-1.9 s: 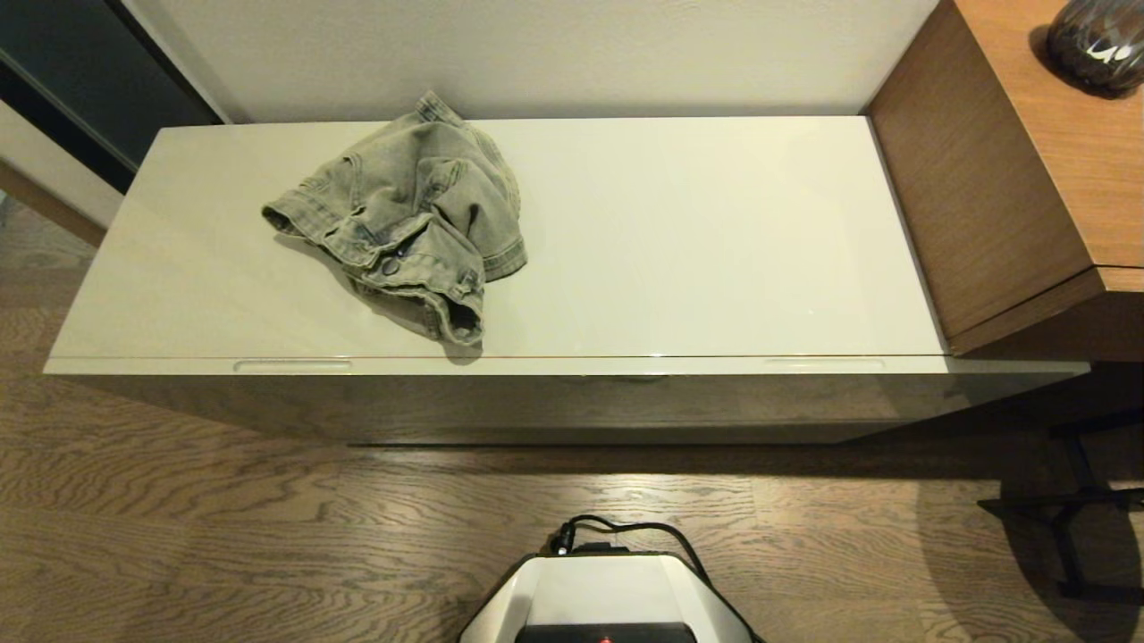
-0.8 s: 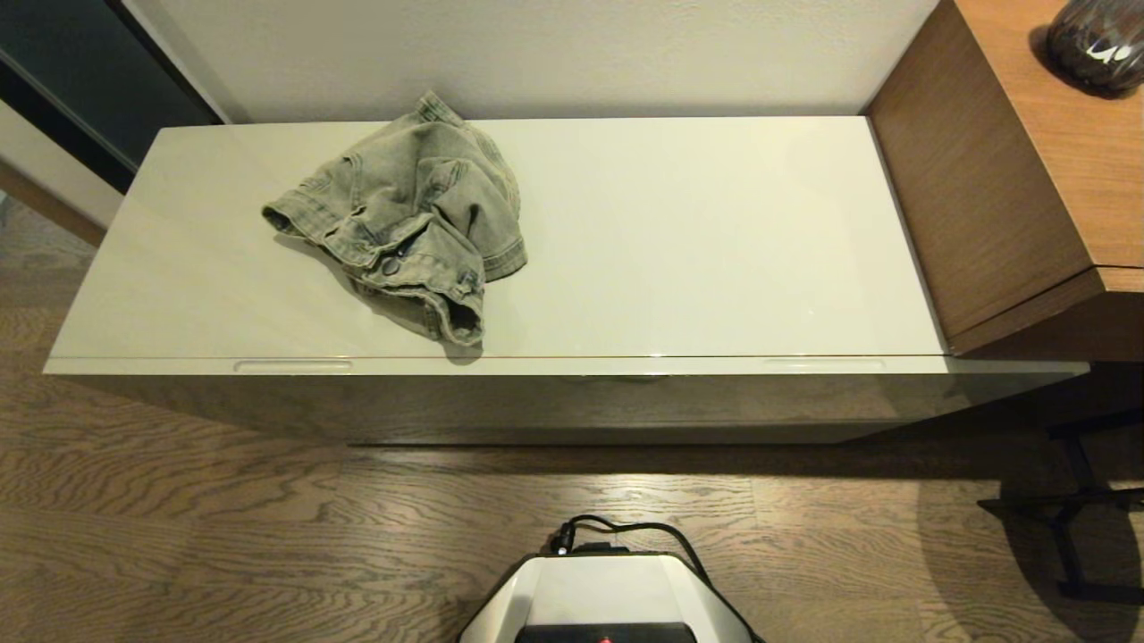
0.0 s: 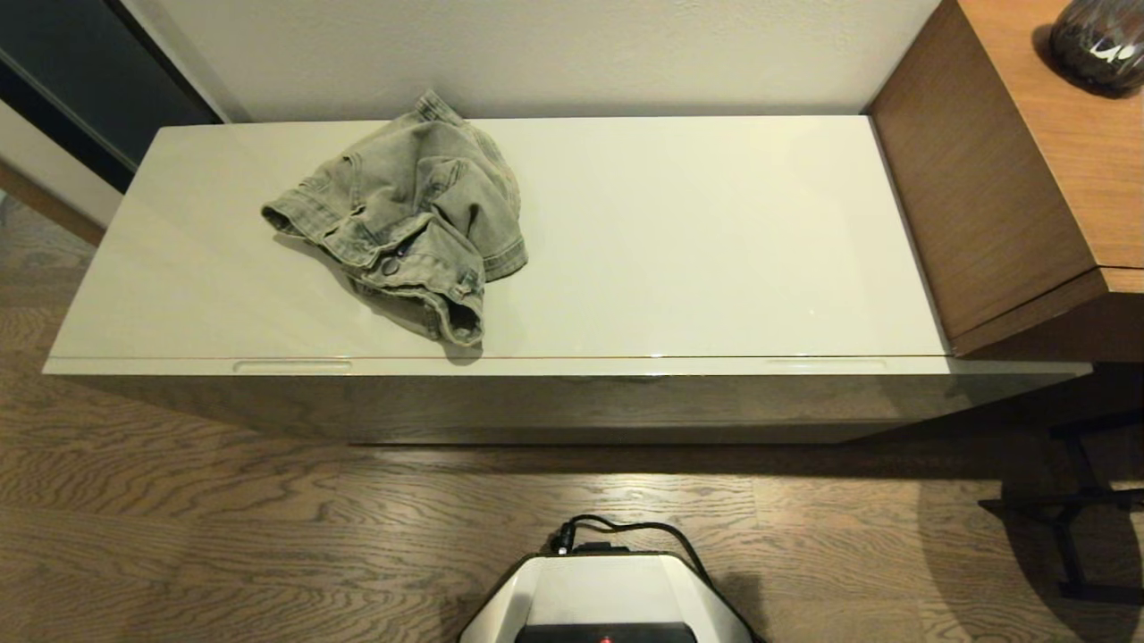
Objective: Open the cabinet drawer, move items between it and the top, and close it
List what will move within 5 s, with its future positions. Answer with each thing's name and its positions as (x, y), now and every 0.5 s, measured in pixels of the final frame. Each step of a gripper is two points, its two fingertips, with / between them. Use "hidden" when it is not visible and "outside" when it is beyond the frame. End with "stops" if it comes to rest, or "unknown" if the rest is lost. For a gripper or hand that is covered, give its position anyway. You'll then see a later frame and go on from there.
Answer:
right gripper: outside outside (958, 436)/(958, 443) (889, 371)/(889, 378) (846, 348)/(846, 355) (837, 359)/(837, 366) (832, 364)/(832, 369) (834, 385)/(834, 391) (882, 461)/(882, 468) (976, 549)/(976, 556) (923, 481)/(923, 488)

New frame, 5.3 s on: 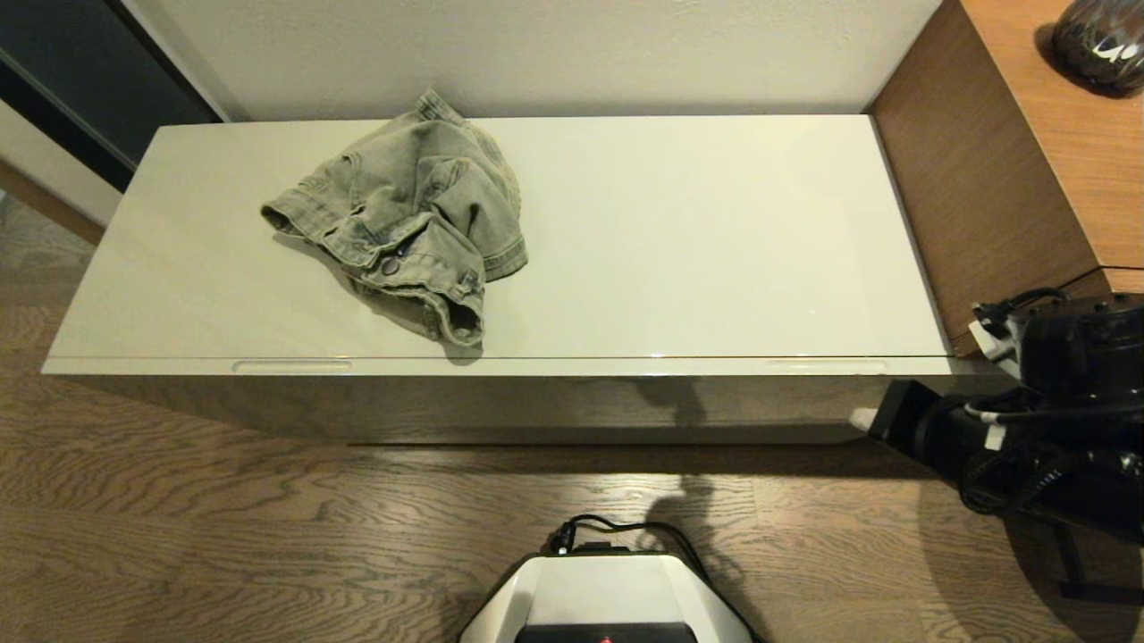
glossy cabinet drawer: (568, 398) (568, 398) (568, 398) (568, 398) (568, 400) (568, 413) (568, 455) (568, 493) (568, 505) stops
right gripper: (853, 414)/(853, 422) (853, 385)/(853, 391) (854, 367)/(854, 372) (842, 358)/(842, 363) (840, 363)/(840, 368) (842, 391)/(842, 398) (888, 512)/(888, 520) (1036, 606)/(1036, 614) outside outside outside

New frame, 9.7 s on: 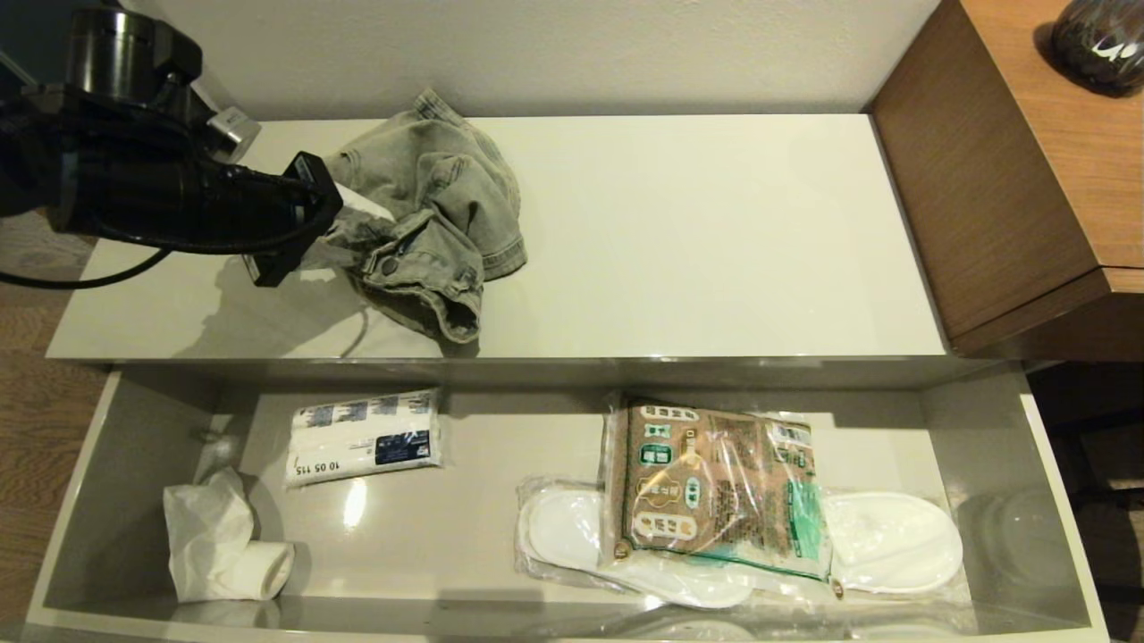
olive denim shorts: (415, 218) (421, 219) (427, 221) (429, 220) (428, 216) (427, 213) (338, 298) (226, 404) (213, 480) (225, 548) (231, 578)
left gripper: (393, 220)/(336, 275) (423, 236)/(367, 285) (453, 252)/(399, 294) (447, 254)/(403, 286) (419, 245)/(391, 267) (390, 236)/(378, 247) outside outside outside outside outside

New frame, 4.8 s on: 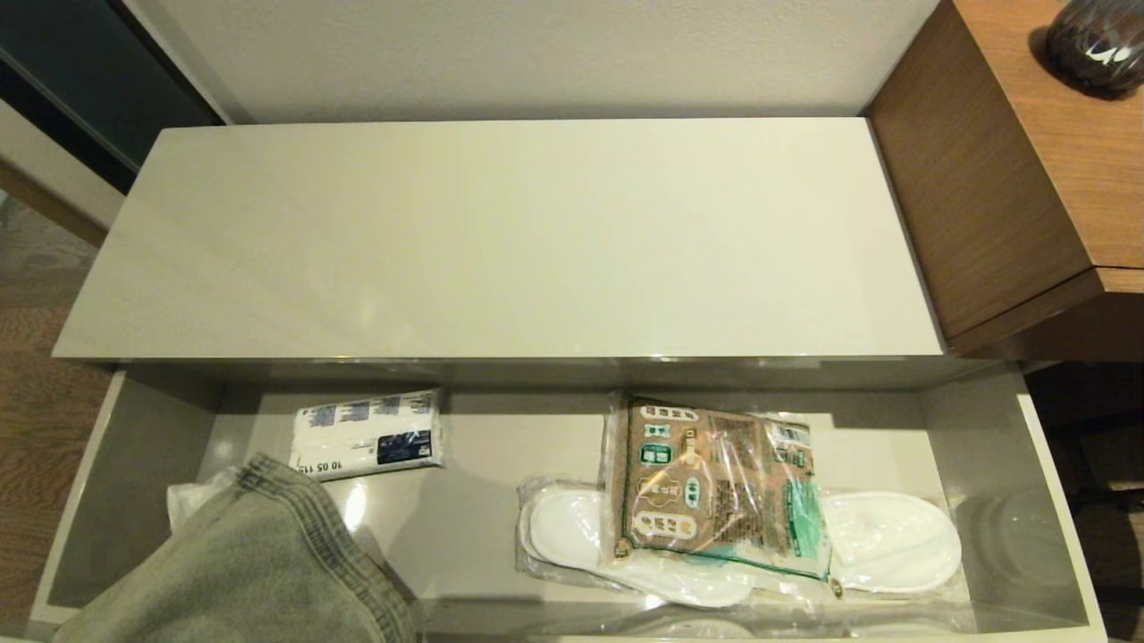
olive denim shorts: (232, 589) (230, 561) (227, 533) (227, 510) (235, 508) (243, 506) (271, 523) (315, 543) (311, 525) (326, 534) (327, 534)
left gripper: outside outside outside (100, 464)/(92, 482) (132, 474)/(125, 490) (165, 483)/(158, 498) (212, 545)/(205, 558) (262, 600)/(255, 612) (261, 539)/(256, 552) (271, 568)/(264, 580) (289, 541)/(253, 577)

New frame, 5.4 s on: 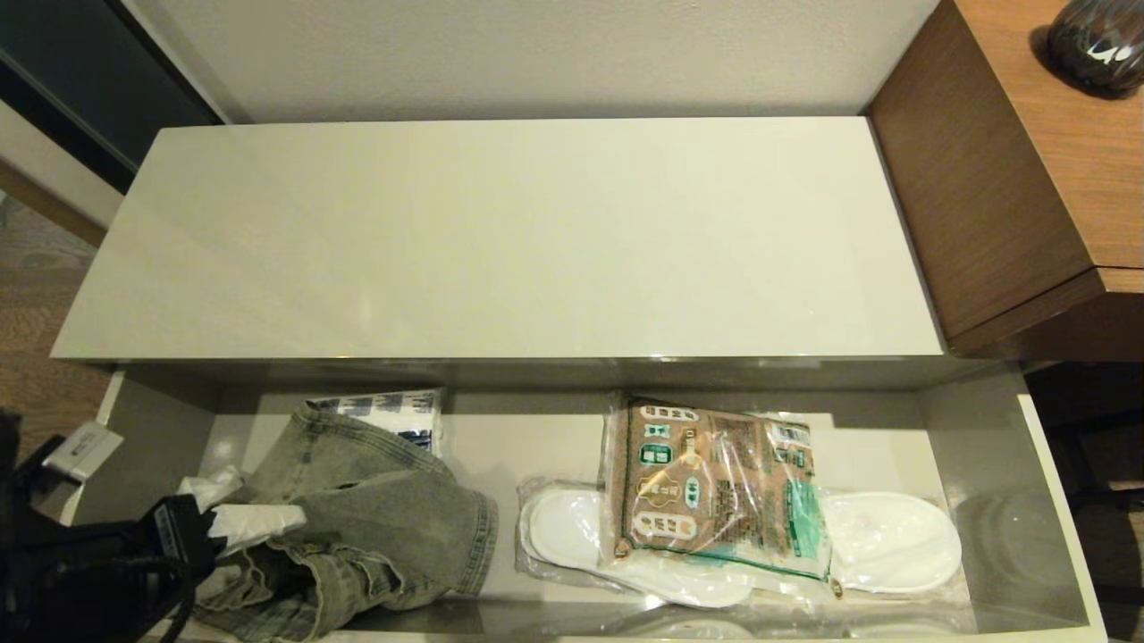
left gripper: (304, 516)/(243, 573) (319, 572)/(251, 627) outside outside outside outside outside outside outside outside outside

